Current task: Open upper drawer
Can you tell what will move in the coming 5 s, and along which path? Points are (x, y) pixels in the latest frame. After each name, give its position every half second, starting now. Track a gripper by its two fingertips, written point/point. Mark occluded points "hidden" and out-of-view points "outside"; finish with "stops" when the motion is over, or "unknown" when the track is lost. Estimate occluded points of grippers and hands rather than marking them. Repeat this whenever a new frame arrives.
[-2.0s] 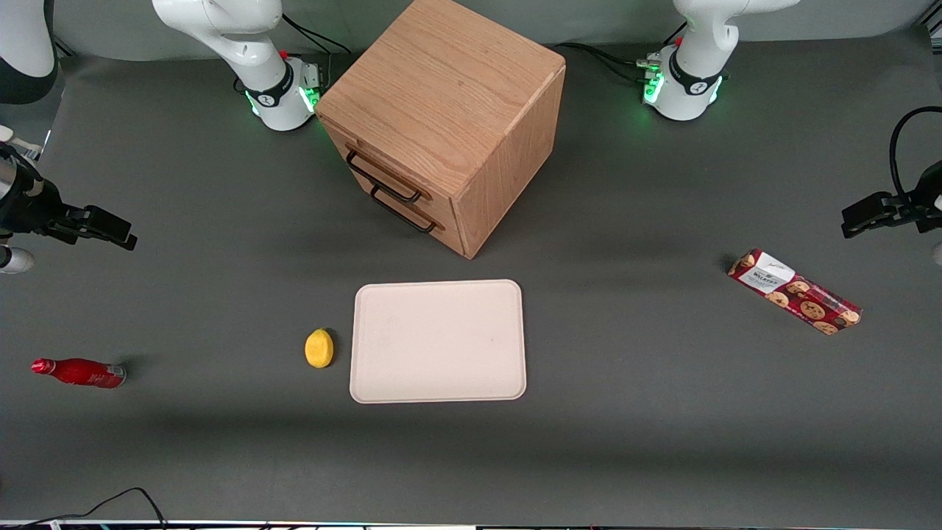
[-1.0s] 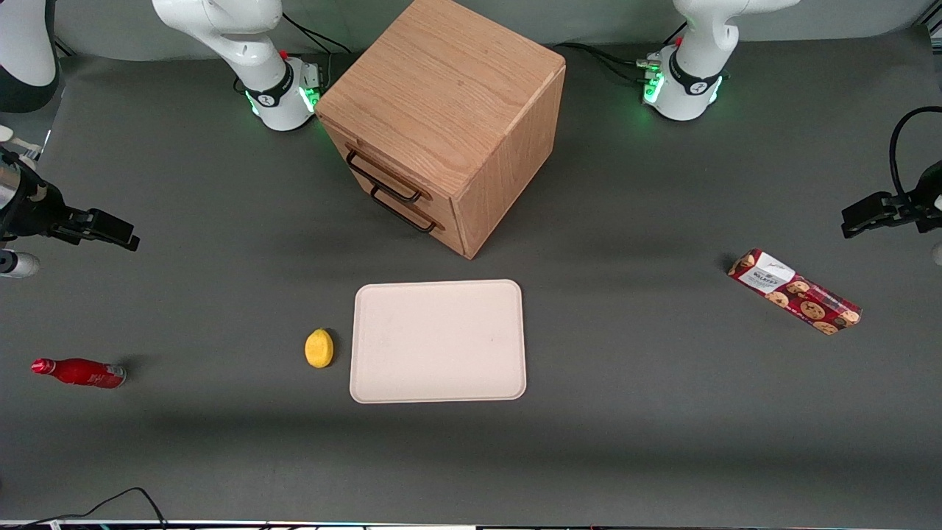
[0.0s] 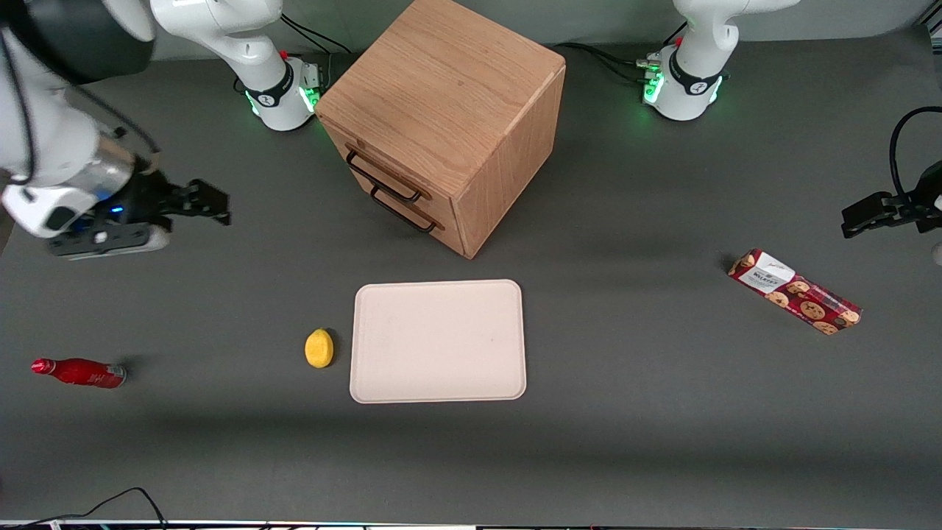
gripper: (173, 227)/(226, 220) (250, 203)/(304, 186) (307, 176)/(357, 152) (329, 168)/(376, 140) (321, 188)/(362, 154) (333, 200)/(369, 166) (342, 207)/(375, 175) (348, 202)/(380, 171) (352, 207)/(384, 176) (353, 213)/(384, 182) (342, 227)/(372, 194)

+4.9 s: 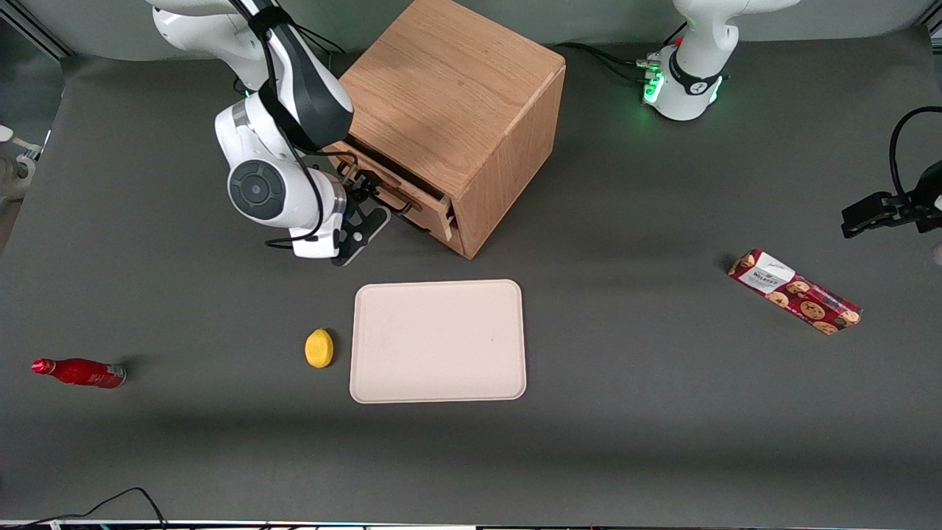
wooden upper drawer with black handle: (422, 137) (413, 148) (398, 166) (387, 178) (378, 189) (369, 201) (364, 207) stops
gripper: (344, 224)/(374, 192) (332, 239)/(361, 206) (315, 259)/(344, 224) (306, 270)/(334, 236) (291, 286)/(319, 251) (280, 300)/(308, 264) (273, 309)/(301, 272) (272, 312)/(300, 274) (272, 314)/(300, 276) (260, 323)/(288, 284) (251, 330)/(281, 289)

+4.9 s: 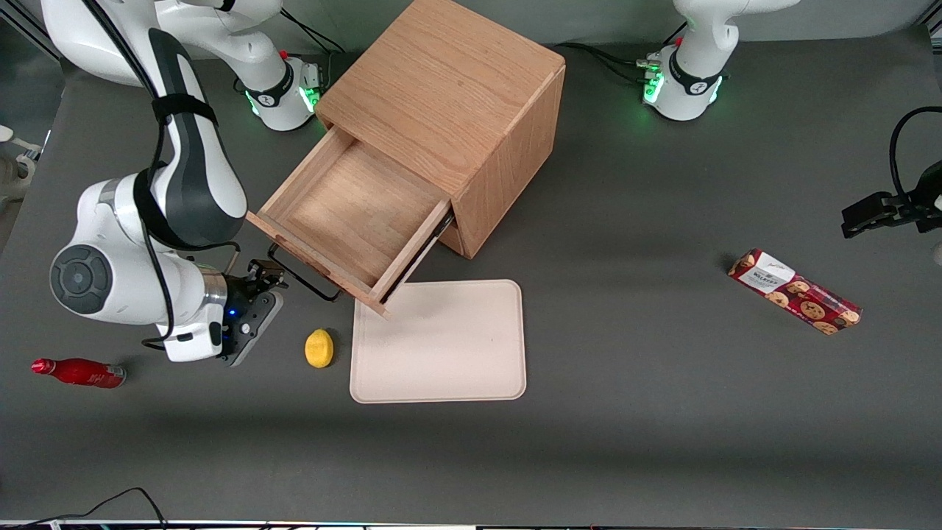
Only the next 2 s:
gripper: (254, 327)/(283, 287) (221, 297)/(265, 269) (189, 240)/(241, 233) (106, 205)/(154, 210) (82, 208)/(131, 215)

